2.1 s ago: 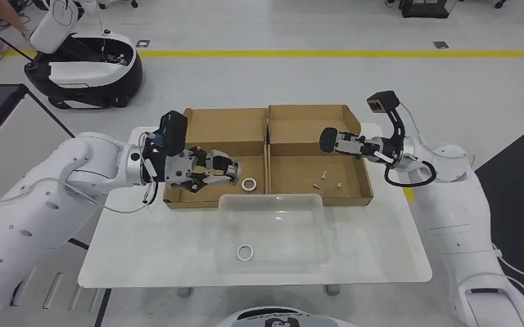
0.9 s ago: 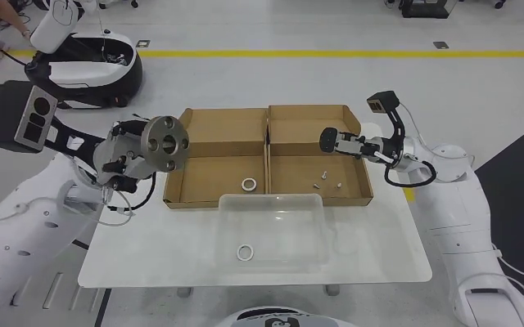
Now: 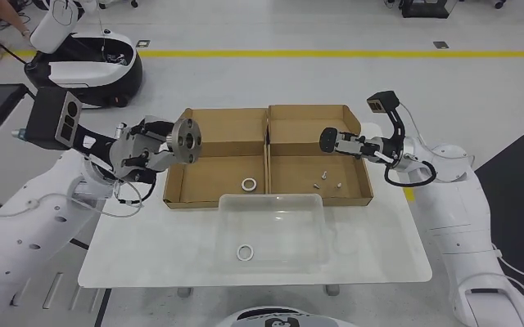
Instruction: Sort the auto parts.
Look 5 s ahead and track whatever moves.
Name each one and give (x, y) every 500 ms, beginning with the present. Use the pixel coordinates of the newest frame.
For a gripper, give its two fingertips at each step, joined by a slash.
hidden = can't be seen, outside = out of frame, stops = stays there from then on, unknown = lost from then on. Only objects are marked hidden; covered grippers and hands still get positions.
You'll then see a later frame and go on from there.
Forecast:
metal flange: (184, 141) (163, 135) (151, 128) (160, 125) (169, 122) (145, 107) (133, 101) (133, 101) (153, 95) (186, 94) (215, 120)
robot's left gripper: (181, 131)/(180, 144) (160, 123)/(157, 139) (147, 117)/(144, 133) (147, 98)/(145, 111) (173, 113)/(173, 124) (130, 91)/(126, 106) (129, 91)/(125, 105) (129, 91)/(125, 105) (131, 88)/(128, 102) (184, 88)/(184, 96) (213, 111)/(214, 117)

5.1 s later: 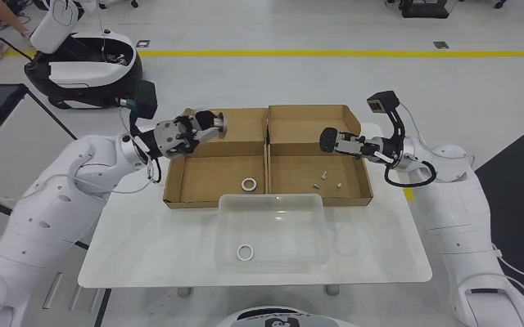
metal flange: (220, 125) (222, 147) (236, 146) (236, 157) (236, 168) (235, 175) (235, 176) (235, 177) (235, 177) (235, 177) hidden
robot's left gripper: (216, 120)/(218, 125) (217, 143)/(219, 148) (233, 141)/(235, 146) (239, 156)/(240, 161) (239, 168)/(239, 172) (235, 170)/(236, 175) (234, 162)/(236, 185) (233, 122)/(233, 163) (236, 122)/(232, 170) (234, 129)/(230, 178) (249, 155)/(239, 205)

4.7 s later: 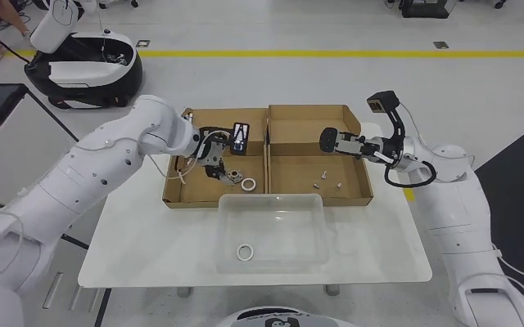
white ring: (245, 253) (245, 253) (245, 253) (245, 253) (245, 253) (245, 253) (245, 253) (245, 253) (245, 253) (245, 253) (249, 241)
robot's left gripper: (238, 139)/(231, 187) (251, 171)/(243, 223) (258, 196)/(252, 250) (264, 201)/(256, 255) (258, 209)/(251, 260) (255, 228)/(250, 263) (246, 234)/(244, 260) (248, 235)/(246, 257) (248, 237)/(246, 257) (247, 238)/(246, 258) (246, 246)/(246, 246)

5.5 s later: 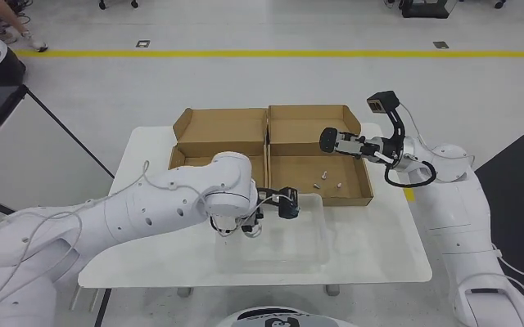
white ring: (252, 229) (253, 183) (249, 171) (247, 164) (213, 114) (191, 110) (174, 118) (122, 104) (154, 113) (198, 127) (203, 130)
robot's left gripper: (253, 220)/(253, 221) (257, 176)/(257, 176) (255, 157)/(255, 158) (253, 155)/(253, 156) (217, 89)/(217, 90) (183, 88)/(183, 90) (187, 95)/(186, 97) (89, 61)/(88, 63) (205, 101)/(205, 103) (141, 74)/(140, 77) (212, 106)/(212, 108)

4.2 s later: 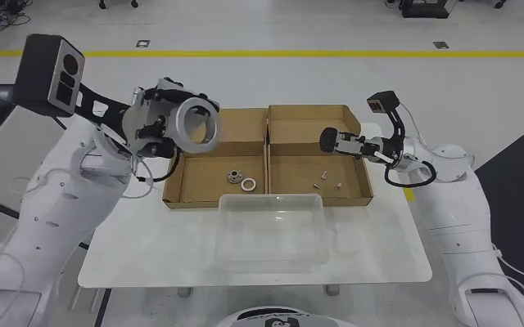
white ring: (195, 125) (200, 128) (191, 125) (152, 101) (195, 93) (194, 103) (192, 112) (191, 125) (191, 147) (195, 167) (205, 163)
robot's left gripper: (204, 101)/(204, 103) (148, 77)/(148, 79) (197, 97)/(197, 99) (151, 74)/(150, 77) (218, 76)/(218, 77) (216, 72)/(216, 73) (208, 105)/(208, 106) (186, 113)/(186, 114) (188, 137)/(188, 137) (196, 161)/(196, 162) (206, 158)/(206, 158)

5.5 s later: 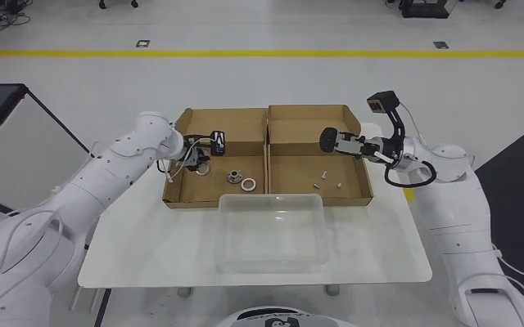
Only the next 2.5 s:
white ring: (203, 168) (204, 174) (207, 177) stops
robot's left gripper: (204, 162)/(204, 163) (206, 169)/(206, 170) (207, 164)/(208, 179) (201, 137)/(206, 173) (216, 128)/(216, 173) (204, 144)/(198, 202)

